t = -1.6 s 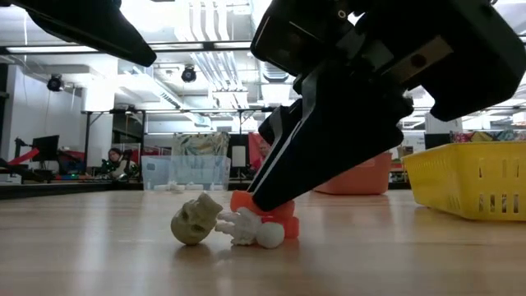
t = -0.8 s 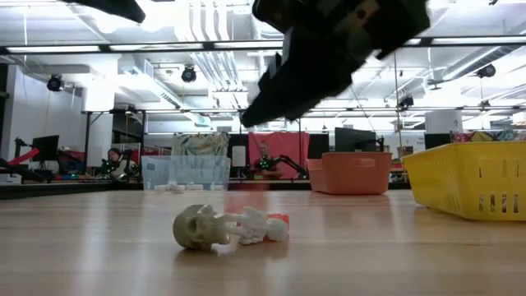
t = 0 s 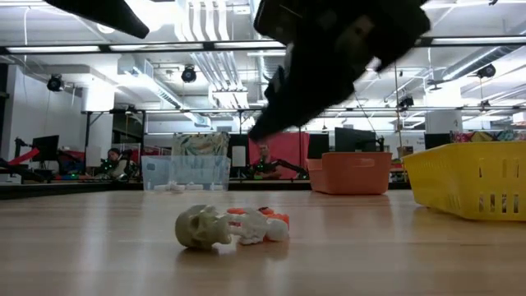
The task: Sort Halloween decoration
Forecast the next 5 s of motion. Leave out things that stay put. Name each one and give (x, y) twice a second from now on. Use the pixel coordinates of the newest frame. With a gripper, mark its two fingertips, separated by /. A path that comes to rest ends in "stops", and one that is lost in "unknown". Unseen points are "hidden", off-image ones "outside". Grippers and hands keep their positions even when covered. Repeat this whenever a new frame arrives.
orange toy figure: (251, 216) (251, 216) (251, 216) (250, 216) (249, 216) (247, 209) (264, 188) (309, 163) hidden hidden hidden
robot's left gripper: (143, 34)/(133, 29) (144, 34)/(134, 30) (145, 34)/(136, 30) (146, 34)/(137, 31) (151, 34)/(143, 31) (153, 32)/(145, 28) (155, 31)/(148, 27) (157, 32)/(151, 29) (163, 36)/(158, 34) (107, 78)/(95, 63) outside
robot's right gripper: (254, 131)/(254, 131) (251, 145)/(249, 153) (245, 139)/(243, 148) (268, 176)/(264, 180) (246, 228)/(247, 221) (253, 224)/(252, 223) (254, 164)/(254, 164) (325, 121)/(325, 121) (330, 144)/(335, 145) (321, 120)/(326, 124) (304, 86)/(307, 93)

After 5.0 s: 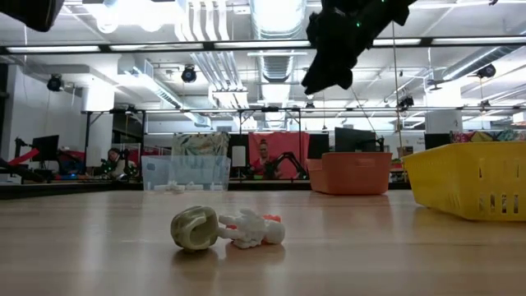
robot's right gripper: (304, 86)/(307, 93) (297, 62)/(297, 72) (297, 63)/(297, 71) (295, 61)/(295, 69) (295, 58)/(295, 67) (295, 58)/(295, 67) (295, 58)/(295, 67) (295, 56)/(295, 66) (295, 56)/(295, 65) (295, 56)/(295, 65) (280, 47)/(279, 58)

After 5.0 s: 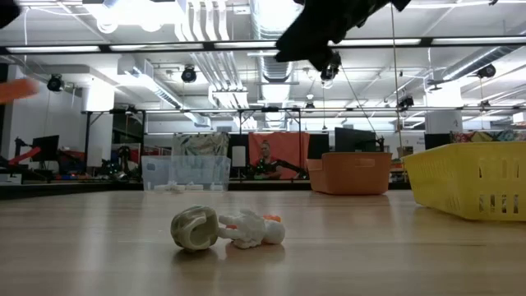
orange toy figure: (12, 90) (76, 61) (140, 31) (165, 19) (163, 19) (179, 37) (258, 95) (333, 147) hidden hidden hidden
robot's left gripper: outside (139, 40)/(139, 40) (152, 34)/(152, 34) (158, 33)/(158, 33) (160, 31)/(160, 31) (158, 32)/(160, 33) (154, 40)/(158, 37) (155, 46)/(160, 43) (156, 55)/(162, 52) stops
robot's right gripper: (280, 47)/(279, 58) (202, 14)/(199, 28) outside/(168, 17) (168, 2)/(168, 15) (168, 9)/(168, 11) (174, 17)/(174, 18) (284, 119)/(284, 119) (332, 146)/(333, 146) (334, 150)/(334, 150) stops

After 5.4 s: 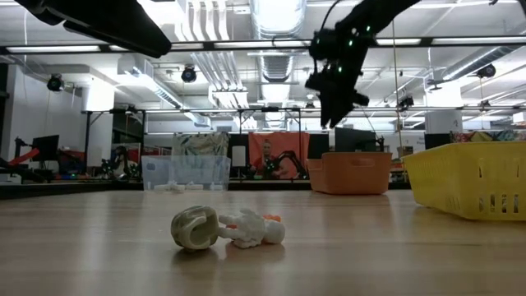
robot's left gripper: (160, 56)/(166, 54) (168, 60)/(176, 58) (171, 59)/(179, 56) (180, 53)/(188, 49) (171, 76)/(173, 72) (183, 70)/(187, 61) (196, 87)/(203, 78) (198, 88)/(204, 79) (204, 125)/(212, 130) (204, 138)/(210, 146) (200, 152)/(197, 162)
robot's right gripper: (324, 127)/(331, 129) (316, 73)/(321, 76) (303, 20)/(304, 27) outside/(294, 11) (299, 27)/(297, 36) (310, 47)/(304, 55) (309, 47)/(305, 55) (304, 35)/(300, 44) (305, 39)/(302, 47) stops

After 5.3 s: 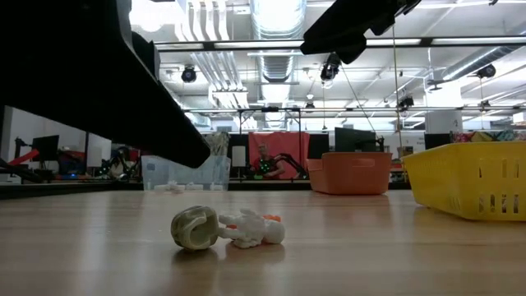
beige plastic skull: (195, 228) (195, 228) (194, 223) (201, 217) (207, 211) (234, 125) (325, 58) (388, 50) (472, 71) hidden hidden
robot's left gripper: (202, 156)/(200, 162) (206, 176)/(208, 182) (207, 211)/(215, 220) (201, 221)/(206, 226) (207, 209)/(208, 209) (220, 130)/(220, 129) (322, 61)/(322, 61) (372, 48)/(372, 48) (453, 66)/(453, 66) (474, 76)/(474, 76) (464, 87)/(474, 84)
robot's right gripper: (306, 40)/(303, 49) (309, 47)/(305, 55) (309, 47)/(306, 55) (309, 47)/(306, 55) (309, 47)/(306, 55) (330, 15)/(324, 24) outside outside outside outside outside

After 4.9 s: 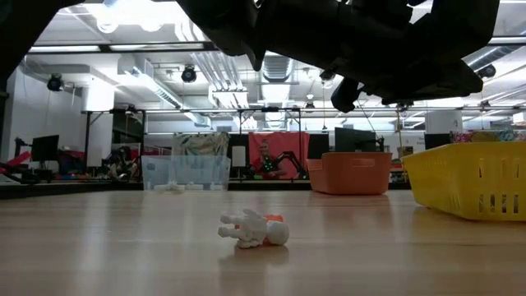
orange toy figure: (259, 228) (259, 228) (259, 228) (259, 228) (259, 228) (259, 228) (256, 228) (244, 229) (210, 223) stops
robot's left gripper: (466, 86)/(472, 84) (445, 78)/(461, 74) (364, 32)/(374, 28) (247, 9)/outside (207, 18)/(207, 8) outside stops
robot's right gripper: outside outside outside/(391, 9) (367, 46)/(359, 56) (317, 78)/(311, 85) (272, 133)/(262, 133) (285, 224)/(270, 210) (271, 222)/(257, 210) (233, 195)/(222, 186) (223, 186)/(210, 178) (221, 190)/(209, 183)

